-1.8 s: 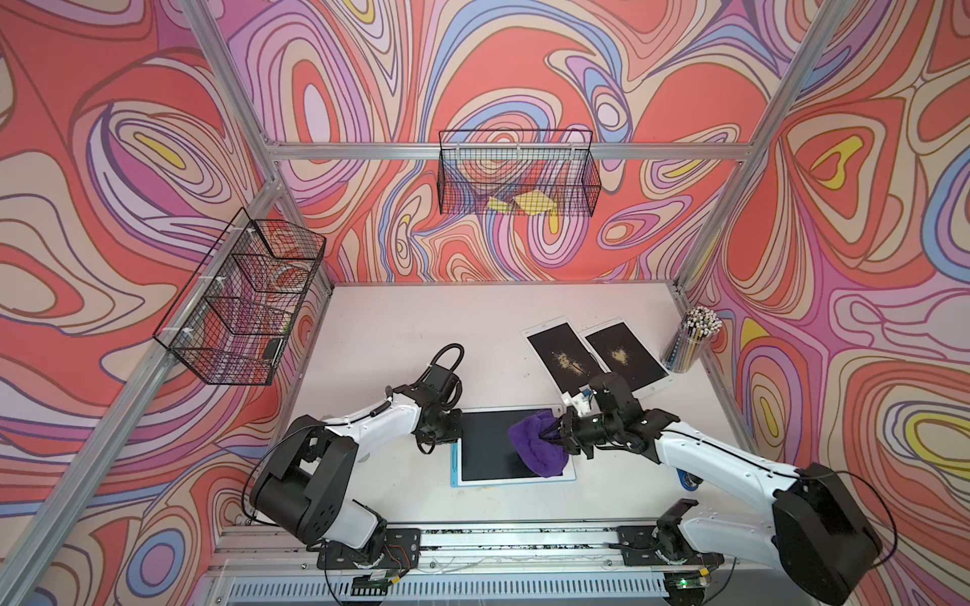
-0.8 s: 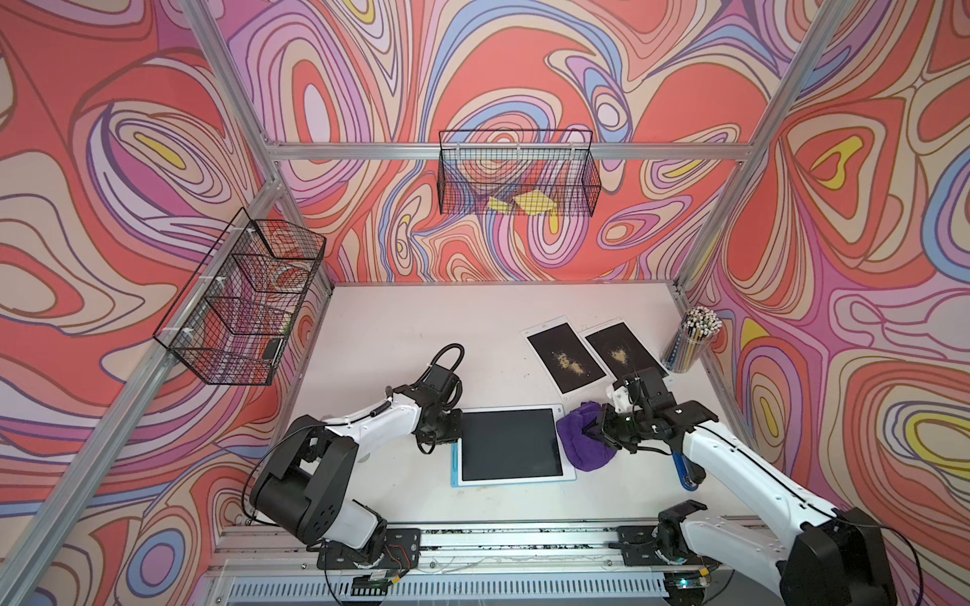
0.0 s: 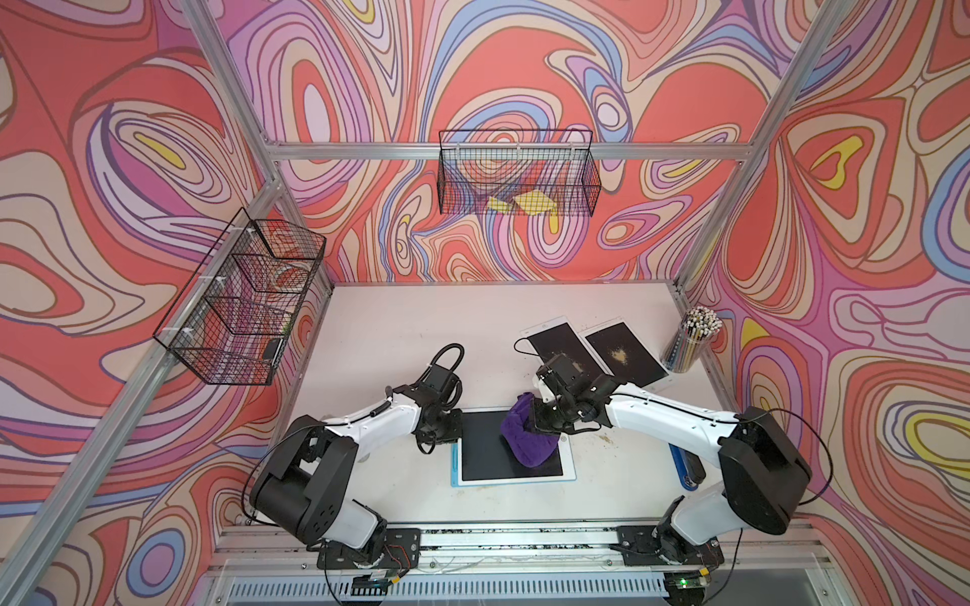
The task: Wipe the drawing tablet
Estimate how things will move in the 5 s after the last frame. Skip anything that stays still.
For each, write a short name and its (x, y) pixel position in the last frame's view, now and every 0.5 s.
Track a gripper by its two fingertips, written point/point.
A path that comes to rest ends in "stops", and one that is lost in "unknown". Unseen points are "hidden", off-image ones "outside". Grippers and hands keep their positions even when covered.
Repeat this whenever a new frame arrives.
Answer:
purple cloth: (527, 433) (491, 444) (473, 478) (502, 450) (521, 471) (507, 466) (538, 462) (488, 482) (523, 450) (479, 466) (584, 424)
robot's right gripper: (526, 427)/(529, 428) (486, 442)/(489, 443) (466, 492)/(468, 493) (525, 416)/(527, 418) (535, 454)/(538, 455) (496, 482)/(499, 482) (535, 462)/(538, 463) (488, 477)/(491, 478) (522, 445)/(524, 446) (460, 477)/(463, 477) (588, 427)/(591, 429)

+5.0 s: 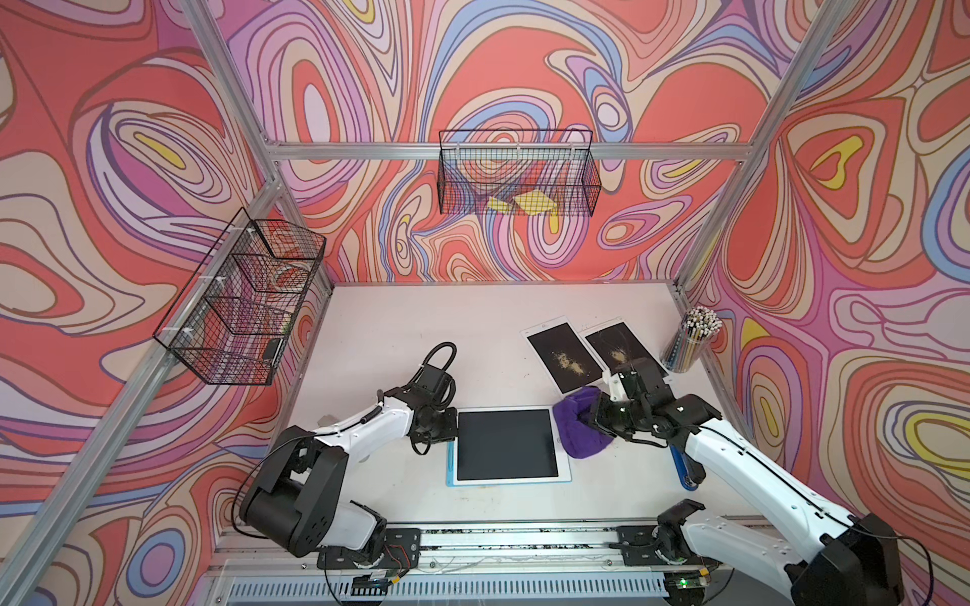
blue-backed drawing tablet: (509, 445) (509, 445) (509, 445) (509, 445) (509, 445) (509, 445) (496, 435) (502, 421) (506, 421) (505, 417) (502, 401)
purple cloth: (582, 423) (605, 444) stops
robot's left gripper: (445, 435)/(455, 433) (442, 437)/(457, 433) (443, 442)/(457, 438) (442, 442)/(456, 438) (442, 445)/(456, 440) (444, 444)/(458, 439) (438, 425)/(451, 419) (449, 422)/(460, 416) (453, 426)/(465, 421) (451, 432)/(463, 426) (443, 417)/(460, 411)
robot's right gripper: (581, 420)/(584, 422) (607, 452)/(629, 467) (586, 410)/(610, 426) (573, 404)/(591, 416) (548, 441)/(567, 453) (552, 447)/(573, 458) (533, 439)/(550, 449) (527, 418)/(540, 426) (537, 417)/(548, 421) (536, 410)/(537, 411) (533, 395)/(535, 395)

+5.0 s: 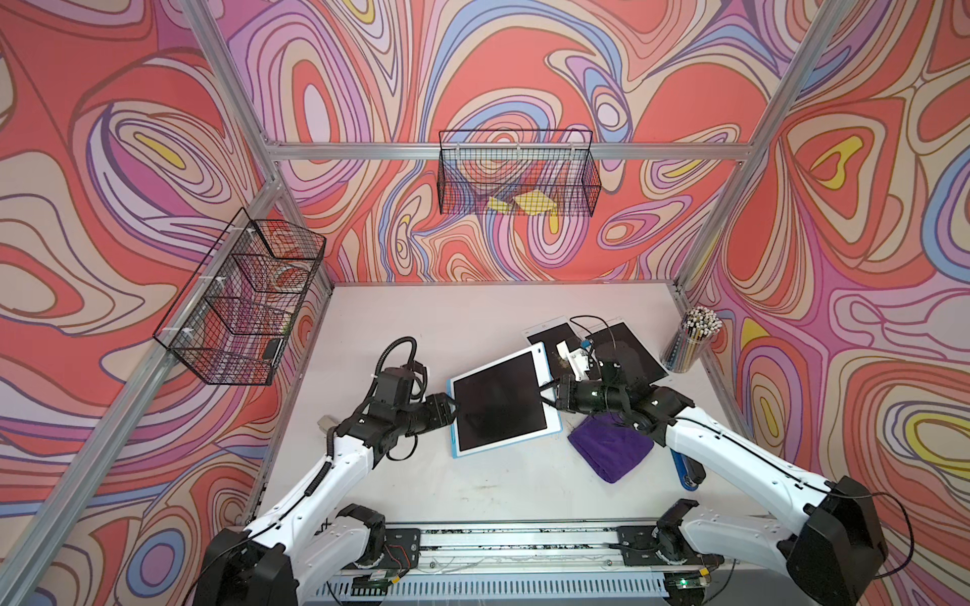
blue-backed drawing tablet: (502, 400) (527, 373) (524, 376) (520, 377) (516, 379) (512, 380) (509, 379) (498, 392) (493, 409) stops
robot's left gripper: (444, 411)/(461, 405) (468, 368)/(481, 357) (486, 360)/(491, 341) (483, 377)/(485, 356) (485, 373)/(485, 357) (485, 376)/(485, 373) (486, 381)/(487, 379) (469, 394)/(471, 393) (470, 405)/(471, 404) (463, 409)/(466, 407) (462, 416)/(466, 413)
robot's right gripper: (533, 393)/(534, 393) (556, 374)/(558, 373) (548, 385)/(549, 383) (535, 400)/(537, 398) (527, 401)/(528, 399) (529, 401)/(530, 399) (530, 402)/(545, 377) (583, 382)/(617, 366) (608, 404)/(652, 411) (588, 442)/(626, 451) (601, 443)/(606, 445)

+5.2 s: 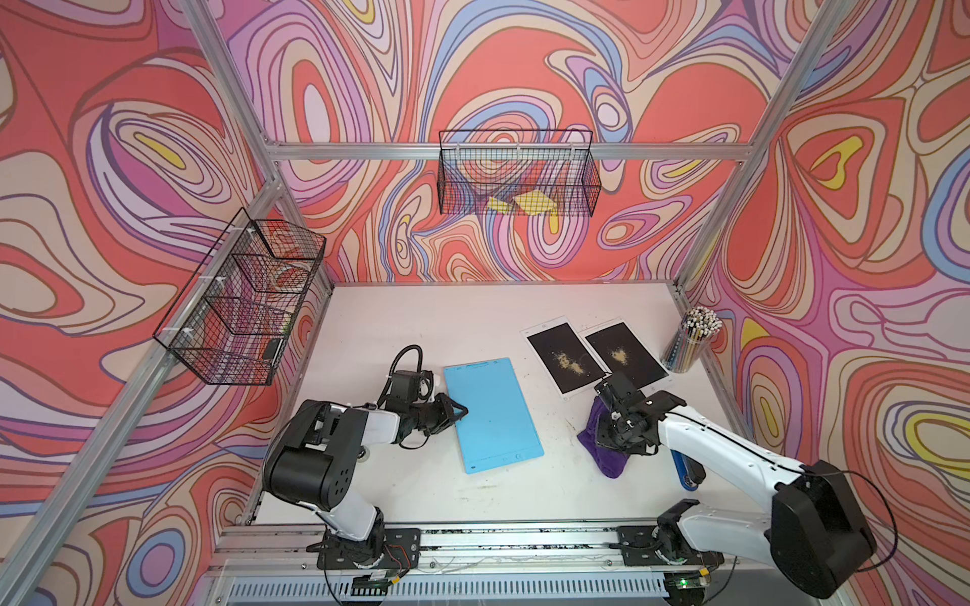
purple cloth: (606, 439) (556, 379) (521, 365) (499, 368) (480, 419) (533, 447) (510, 414) (499, 407) (484, 437) (501, 439) (514, 399)
robot's right gripper: (607, 441)/(610, 442) (563, 381)/(567, 381) (488, 370)/(492, 370) (494, 374)/(498, 374) (482, 425)/(486, 423) (533, 458)/(537, 457) (514, 418)/(518, 418) (479, 385)/(482, 384) (498, 462)/(502, 461) (492, 447)/(496, 446) (519, 405)/(523, 405)

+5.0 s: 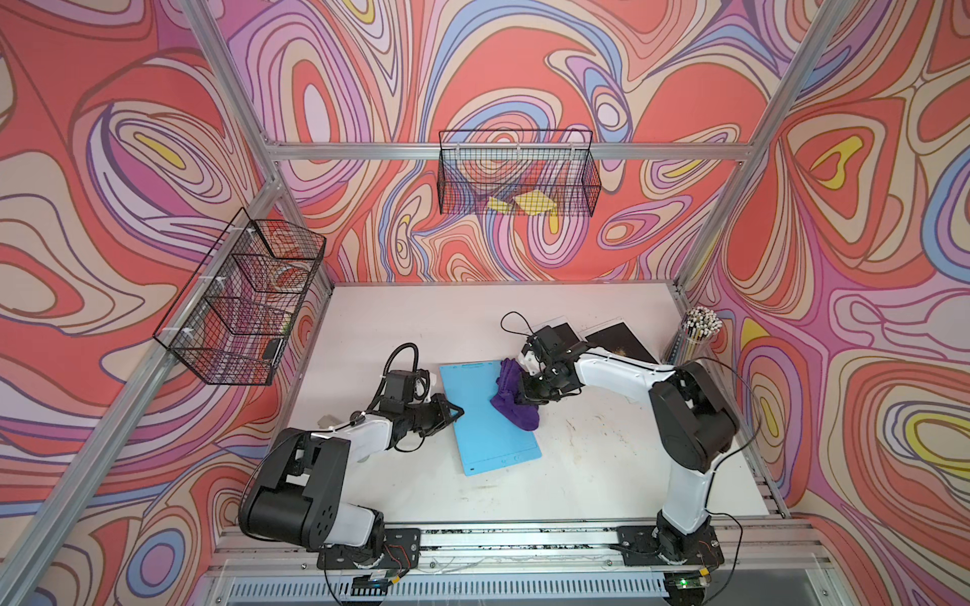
blue-backed drawing tablet: (490, 417) (490, 417) (490, 417) (490, 417) (489, 417) (487, 417) (489, 415) (490, 415) (487, 415) (460, 386) (437, 369)
purple cloth: (514, 395) (477, 388) (470, 379) (502, 384) (493, 428) (482, 434) (498, 386) (475, 373) (515, 379) (555, 403) (574, 431)
robot's left gripper: (460, 415)/(462, 414) (459, 417)/(461, 415) (460, 418)/(462, 416) (460, 416)/(462, 415) (458, 416)/(460, 415) (457, 417)/(459, 416) (460, 415)/(462, 414) (460, 417)/(462, 415) (458, 413)/(460, 412) (445, 380)/(446, 379) (431, 366)/(433, 366)
robot's right gripper: (515, 401)/(519, 401) (467, 376)/(470, 376) (463, 383)/(466, 384) (506, 388)/(509, 389) (489, 445)/(493, 445) (483, 440)/(487, 440) (504, 392)/(508, 392) (471, 380)/(474, 380) (517, 373)/(520, 374) (560, 394)/(564, 395) (575, 448)/(580, 447)

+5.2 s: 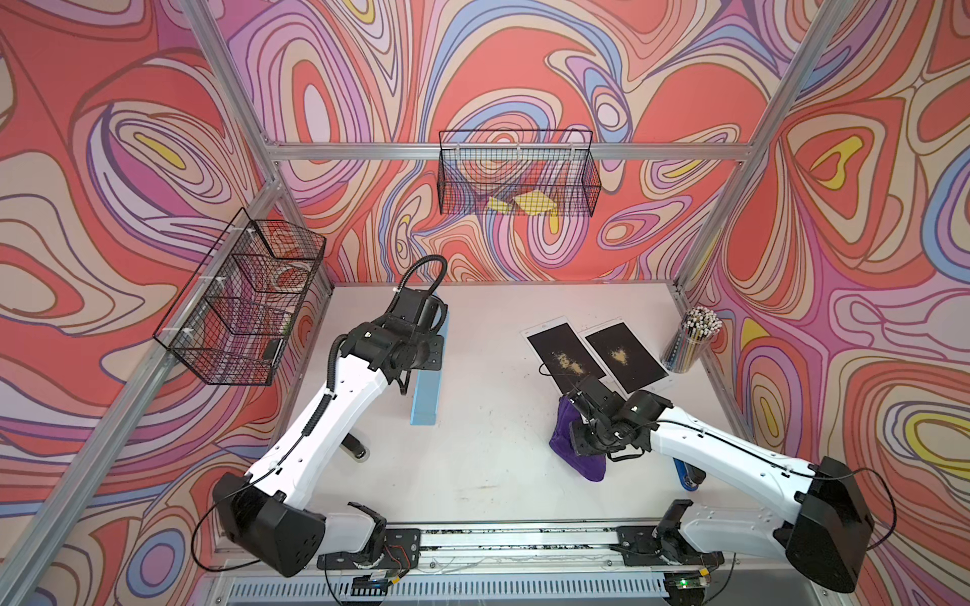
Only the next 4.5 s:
blue-backed drawing tablet: (430, 368) (433, 320) (439, 335) (444, 349) (446, 355) stops
robot's left gripper: (425, 349)/(427, 350) (426, 327)/(428, 329) (463, 334)/(464, 335) (461, 351)/(466, 359) (474, 362)/(491, 379) (485, 371)/(507, 376) (498, 378)/(517, 378) (519, 367)/(534, 361) (523, 359)/(538, 353) (525, 356)/(540, 349)
robot's right gripper: (571, 444)/(590, 441) (576, 429)/(599, 428) (596, 412)/(619, 414) (598, 420)/(620, 422) (593, 423)/(615, 425) (565, 405)/(590, 409) (562, 386)/(593, 393) (552, 315)/(574, 327) (555, 316)/(576, 327) (554, 325)/(575, 337)

